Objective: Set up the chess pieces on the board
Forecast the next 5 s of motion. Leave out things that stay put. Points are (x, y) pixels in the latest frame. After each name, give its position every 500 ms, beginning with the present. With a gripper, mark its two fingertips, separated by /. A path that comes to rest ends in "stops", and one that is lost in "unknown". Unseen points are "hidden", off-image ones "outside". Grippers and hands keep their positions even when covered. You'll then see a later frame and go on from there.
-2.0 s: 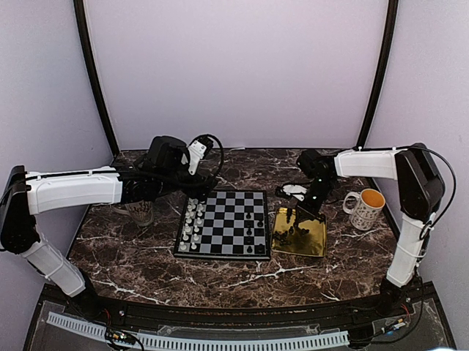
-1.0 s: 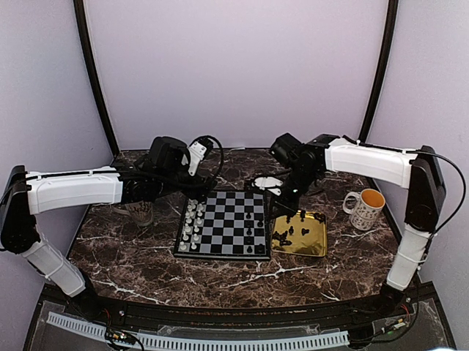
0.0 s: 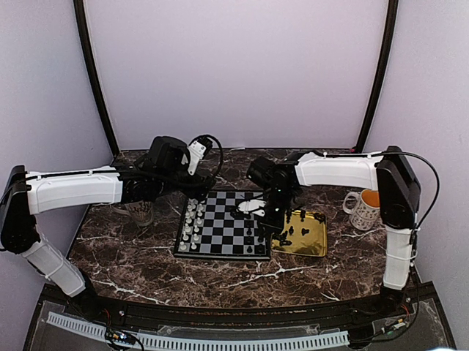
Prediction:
black pawn: (291, 230) (291, 230) (291, 230) (291, 230) (291, 230) (291, 230) (291, 230) (291, 230) (289, 227) (282, 213) (261, 206)
robot's right gripper: (262, 236)/(262, 235) (262, 237)/(262, 236) (262, 237)/(263, 235) (259, 236)/(259, 235) (259, 238)/(260, 235) (262, 238)/(263, 233) (291, 222)/(293, 218) (293, 230)/(295, 225) (290, 227)/(291, 226) (283, 207)/(284, 206) (261, 201)/(261, 200)

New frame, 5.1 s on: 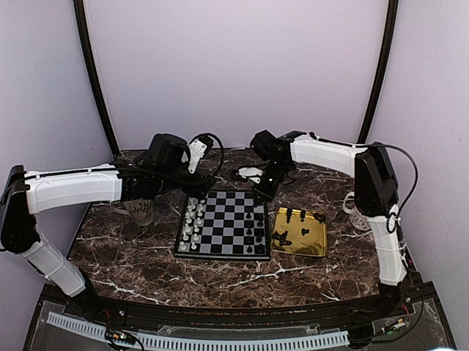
robot's left gripper: (193, 166)/(215, 181) (192, 165)/(215, 181) (192, 165)/(215, 181) (192, 165)/(215, 181) (192, 165)/(215, 181) (192, 165)/(214, 180) (196, 167)/(217, 182) (198, 170)/(219, 186) (199, 172)/(220, 188) stops
robot's right gripper: (256, 203)/(256, 202) (250, 209)/(251, 207) (250, 210)/(251, 207) (248, 207)/(249, 205) (248, 209)/(250, 205) (266, 202)/(268, 197) (306, 226)/(308, 221) (297, 218)/(300, 212) (296, 219)/(294, 211) (293, 220)/(290, 213) (290, 215)/(286, 207)

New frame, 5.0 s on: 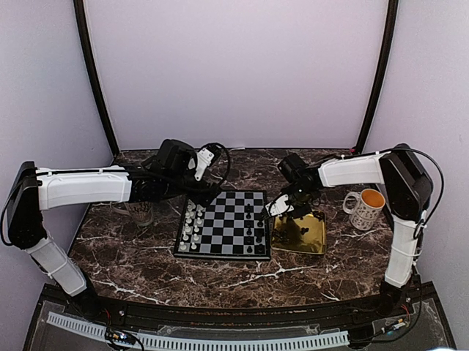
tall black chess piece: (281, 215) (280, 212) (280, 212) (279, 212) (280, 211) (279, 209) (278, 209) (279, 207) (281, 205) hidden hidden
robot's left gripper: (200, 175)/(221, 191) (200, 175)/(221, 191) (200, 175)/(221, 191) (200, 175)/(221, 191) (201, 175)/(221, 191) (201, 175)/(221, 191) (201, 175)/(221, 191) (201, 175)/(221, 191) (205, 176)/(224, 191) (249, 181)/(262, 203) (277, 190)/(285, 209)
robot's right gripper: (290, 216)/(286, 208) (284, 211)/(285, 203) (279, 216)/(285, 210) (279, 215)/(284, 210) (292, 216)/(296, 212) (277, 203)/(282, 198) (275, 205)/(281, 202) (276, 206)/(280, 205) (283, 198)/(285, 198) (283, 185)/(284, 187) (283, 189)/(283, 193)

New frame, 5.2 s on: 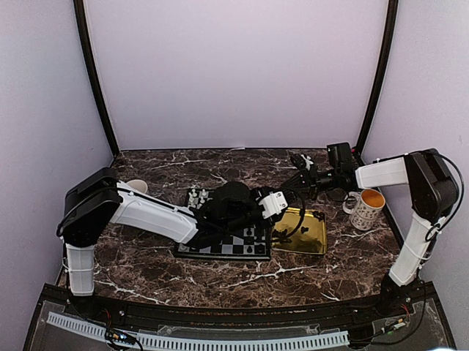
robot's left gripper: (279, 190)/(286, 206) (280, 189)/(286, 199) (278, 184)/(284, 193) (279, 183)/(286, 192) (280, 186)/(283, 190) (277, 190)/(279, 194) (262, 173)/(264, 175) (260, 204)/(262, 206) (259, 205)/(261, 207) (259, 211)/(260, 214) (258, 211)/(259, 213)
robot's right gripper: (282, 187)/(282, 191) (282, 188)/(281, 191) (282, 187)/(281, 191) (281, 186)/(281, 190) (282, 184)/(281, 189) (299, 166)/(300, 170) (308, 177)/(311, 177) (309, 181)/(312, 180) stops

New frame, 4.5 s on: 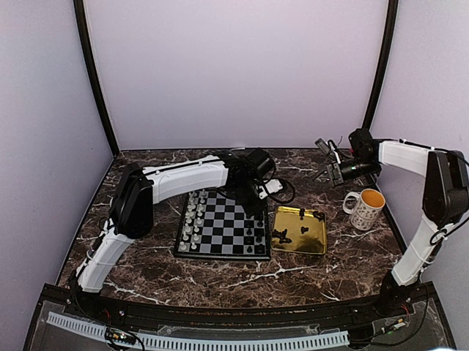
robot's left gripper: (259, 211)/(260, 214) (258, 211)/(259, 214) (257, 211)/(259, 215) (257, 211)/(260, 216) (260, 212)/(261, 216) (260, 212)/(262, 215) (259, 211)/(262, 215) (258, 207)/(261, 214) (252, 171)/(258, 181) (218, 166)/(233, 185) (227, 178)/(238, 195)
robot's right gripper: (309, 182)/(311, 182) (309, 182)/(311, 182) (309, 183)/(310, 183) (309, 183)/(310, 183) (308, 184)/(310, 184) (309, 184)/(310, 184) (309, 184)/(310, 184) (309, 182)/(311, 182) (327, 144)/(332, 139) (327, 148)/(336, 137) (315, 204)/(319, 196)

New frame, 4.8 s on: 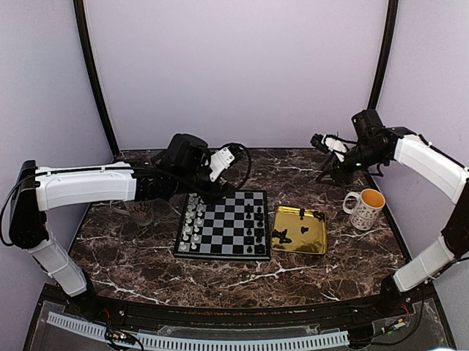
black chess piece: (302, 213) (302, 213) (302, 214) (301, 216) (300, 216) (298, 216) (295, 213) (289, 210) (270, 212) (238, 224) (232, 228)
robot's left gripper: (220, 172)/(233, 188) (230, 183)/(241, 201) (228, 182)/(239, 199) (227, 181)/(238, 199) (226, 181)/(237, 199) (227, 181)/(238, 199) (228, 183)/(238, 201) (228, 184)/(239, 202) (225, 180)/(237, 197) (210, 161)/(226, 176) (209, 160)/(225, 176)
robot's right gripper: (317, 180)/(322, 170) (311, 217)/(314, 207) (304, 217)/(308, 206) (303, 220)/(306, 211) (303, 215)/(305, 211) (301, 213)/(302, 211) (302, 209)/(302, 208) (290, 212)/(290, 212) (272, 210)/(272, 210) (240, 223)/(240, 223) (232, 229)/(233, 229)

